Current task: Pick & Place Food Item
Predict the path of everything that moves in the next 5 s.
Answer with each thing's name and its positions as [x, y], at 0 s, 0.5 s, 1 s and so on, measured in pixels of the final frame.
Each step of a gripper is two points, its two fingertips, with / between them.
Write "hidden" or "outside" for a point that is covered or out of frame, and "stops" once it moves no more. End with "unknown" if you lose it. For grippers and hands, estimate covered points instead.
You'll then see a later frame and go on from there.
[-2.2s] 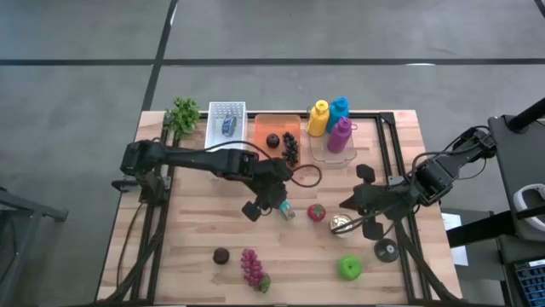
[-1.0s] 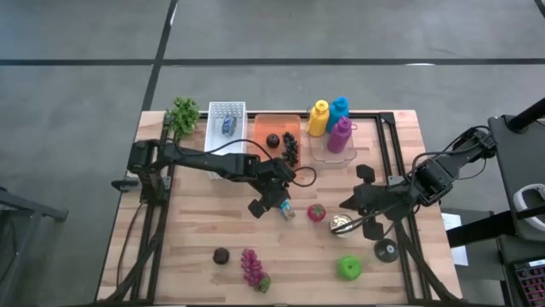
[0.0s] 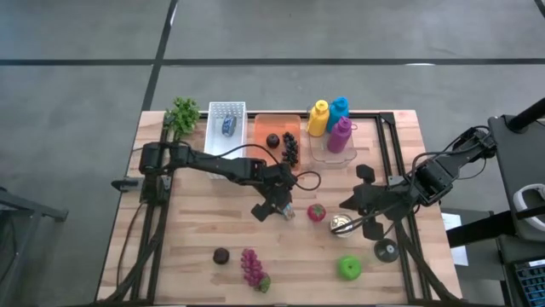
teal-labelled tin can: [286, 209] [286, 209] [286, 209] [287, 208] [287, 207] [287, 207] [289, 205] [287, 192] [271, 166] [245, 140] [224, 135]
robot's left gripper: [290, 203]/[281, 214] [288, 205]/[283, 212] [287, 206]/[282, 212] [288, 205]/[283, 212] [288, 204]/[284, 212] [289, 204]/[285, 212] [291, 201]/[287, 210] [290, 190]/[287, 199] [275, 163]/[275, 173] [244, 134]/[249, 142] [220, 128]/[227, 133]

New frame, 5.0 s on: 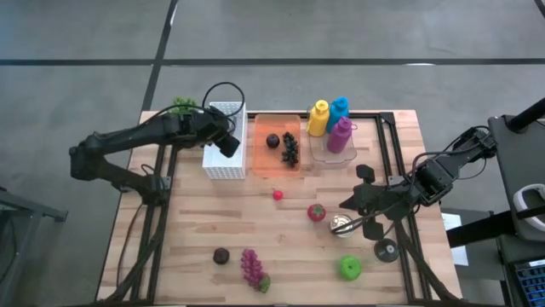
teal-labelled tin can: [224, 135] [221, 140] [221, 144] [221, 146] [222, 149] [221, 153] [220, 157] stops
robot's left gripper: [220, 128]/[227, 133] [225, 133]/[231, 137] [224, 138]/[230, 141] [221, 136]/[230, 139] [219, 130]/[230, 135] [214, 119]/[225, 126] [220, 127]/[227, 137] [232, 150]/[235, 161] [233, 154]/[236, 165] [234, 181]/[234, 191] [230, 202]/[228, 214]
robot's right gripper: [340, 207]/[340, 207] [340, 207]/[340, 207] [340, 207]/[340, 207] [340, 207]/[340, 207] [340, 207]/[340, 207] [340, 207]/[340, 207] [340, 207]/[340, 207] [340, 206]/[340, 206] [340, 206]/[340, 206] [333, 208]/[333, 208] [325, 209]/[325, 209]

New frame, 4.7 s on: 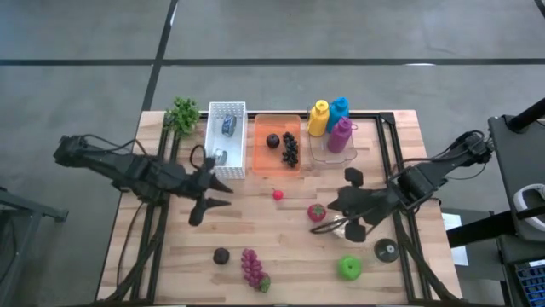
robot's left gripper: [233, 193]/[231, 204] [229, 205]/[226, 218] stops
robot's right gripper: [329, 208]/[329, 208] [324, 213]/[324, 213] [315, 226]/[315, 217] [312, 221]/[315, 206] [313, 225]/[316, 205] [311, 226]/[315, 205] [311, 225]/[315, 204] [314, 224]/[319, 203] [315, 223]/[320, 203] [314, 226]/[319, 206] [313, 222]/[316, 206]

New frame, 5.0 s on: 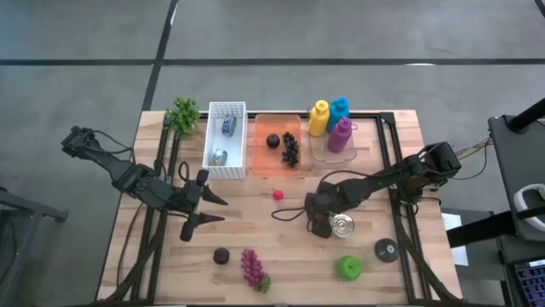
red toy tomato: hidden hidden hidden hidden [307, 202] [307, 200] [307, 200] [304, 195] [289, 171] [279, 154] [278, 146]
robot's right gripper: [313, 222]/[316, 206] [311, 221]/[314, 207] [307, 219]/[312, 205] [305, 216]/[310, 203] [304, 212]/[309, 201] [303, 207]/[309, 196] [304, 207]/[309, 196] [302, 203]/[309, 193] [283, 173]/[291, 165] [276, 161]/[284, 153] [271, 157]/[279, 150]

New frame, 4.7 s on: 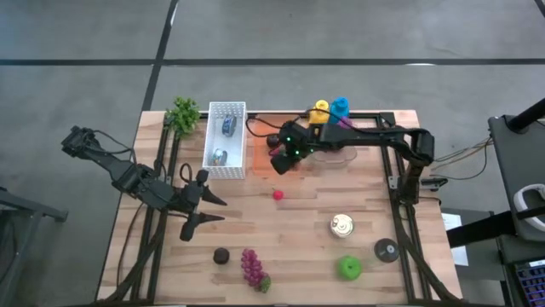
red toy tomato: [278, 152] [278, 143] [278, 137] hidden [276, 126] [273, 127] [270, 129] stops
robot's right gripper: [275, 162]/[284, 154] [269, 155]/[278, 148] [272, 134]/[282, 129] [269, 128]/[280, 123] [272, 127]/[283, 122] [270, 128]/[285, 122] [268, 129]/[283, 120] [269, 157]/[281, 143] [294, 188]/[305, 173] [349, 219]/[361, 207] [385, 251]/[397, 241]

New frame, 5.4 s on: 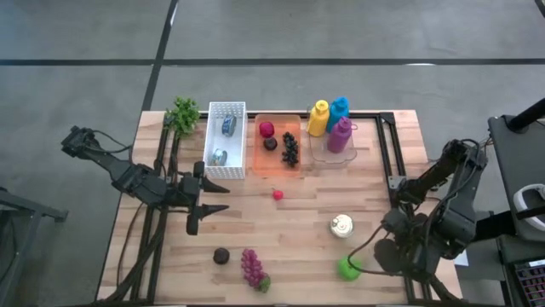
clear bottle with black lid: [380, 254] [380, 254] [380, 254] [380, 254] [380, 254] [380, 254] [379, 254] [378, 255] [374, 246] [359, 222] [344, 177]
robot's right gripper: [385, 253]/[397, 243] [386, 252]/[394, 243] [385, 252]/[391, 246] [386, 251]/[389, 248] [386, 251]/[389, 248] [386, 251]/[389, 247] [385, 251]/[388, 248] [389, 248]/[391, 245] [397, 240]/[399, 237] [377, 211]/[379, 208] [363, 166]/[365, 163]

